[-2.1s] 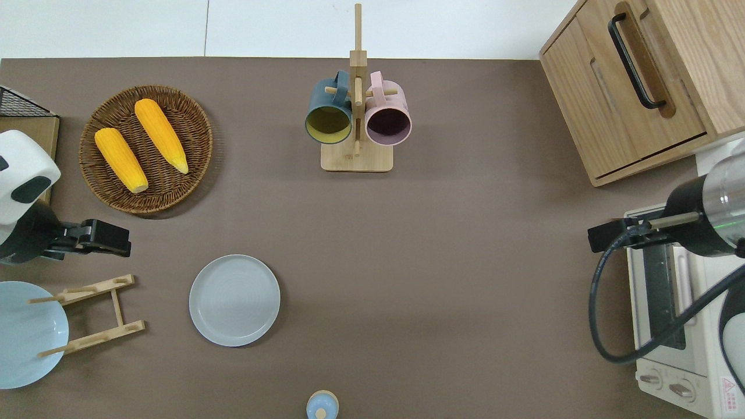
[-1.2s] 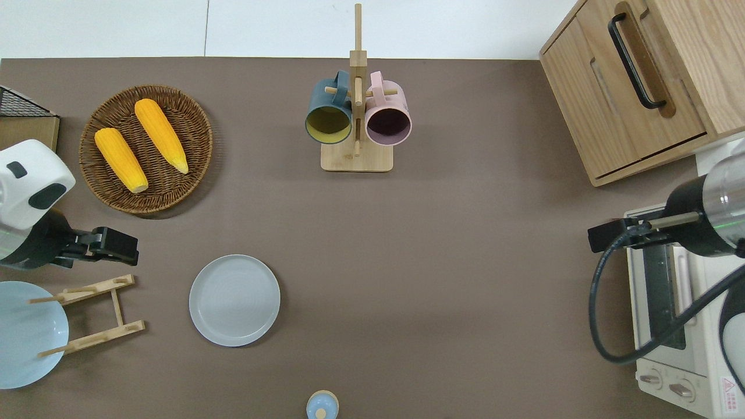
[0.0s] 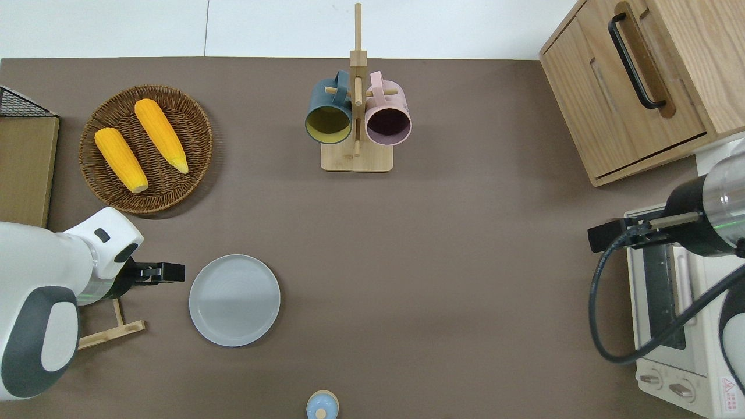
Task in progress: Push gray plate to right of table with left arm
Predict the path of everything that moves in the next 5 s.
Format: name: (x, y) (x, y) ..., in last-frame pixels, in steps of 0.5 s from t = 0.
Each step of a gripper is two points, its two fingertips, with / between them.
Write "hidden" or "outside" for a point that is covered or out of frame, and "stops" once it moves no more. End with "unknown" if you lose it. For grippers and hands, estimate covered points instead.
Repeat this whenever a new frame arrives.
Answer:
gray plate: (235, 300) (235, 300) (235, 300) (235, 300) (235, 300) (239, 296) (248, 282) (256, 280) (279, 279) (308, 280) (330, 282)
robot's left gripper: (180, 276)/(131, 279) (201, 280)/(156, 285) (213, 282)/(169, 287) (216, 285)/(174, 290) (220, 285)/(182, 290) (215, 286)/(195, 288) (208, 286)/(205, 286) (214, 286)/(212, 286) (240, 288)/(238, 288) (268, 292)/(266, 292) (288, 296)/(287, 297)

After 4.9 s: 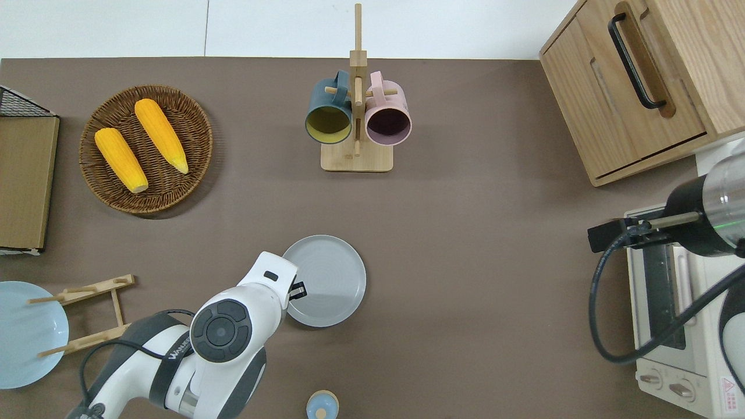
gray plate: (322, 280) (352, 287) (378, 292) (398, 291) (416, 290) (433, 289) (444, 287) (447, 287) stops
robot's left gripper: (282, 294)/(281, 295) (311, 302)/(310, 302) (340, 307)/(339, 308) (359, 308)/(358, 309) (382, 308)/(380, 309) (400, 308)/(398, 309) (408, 307)/(406, 308) (415, 306)/(414, 307) (420, 303)/(406, 312) (429, 296)/(394, 317) (417, 285)/(382, 306)

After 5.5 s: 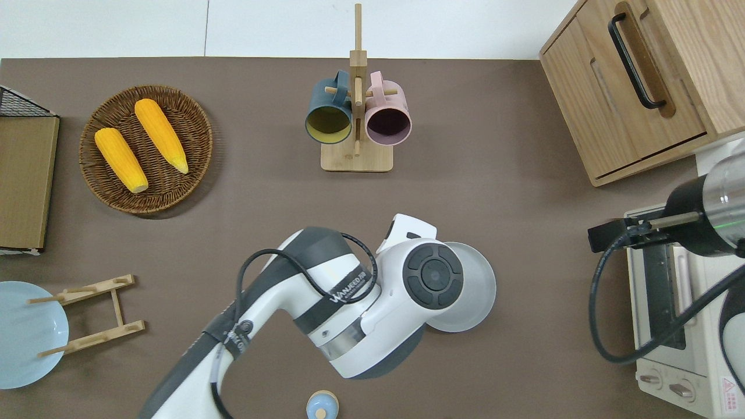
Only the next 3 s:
robot's left gripper: (394, 269)/(354, 289) (326, 247)/(275, 264) (219, 232)/(158, 241) (118, 224)/(52, 234) (119, 228)/(53, 237) (115, 231)/(49, 245) (116, 231)/(50, 245)

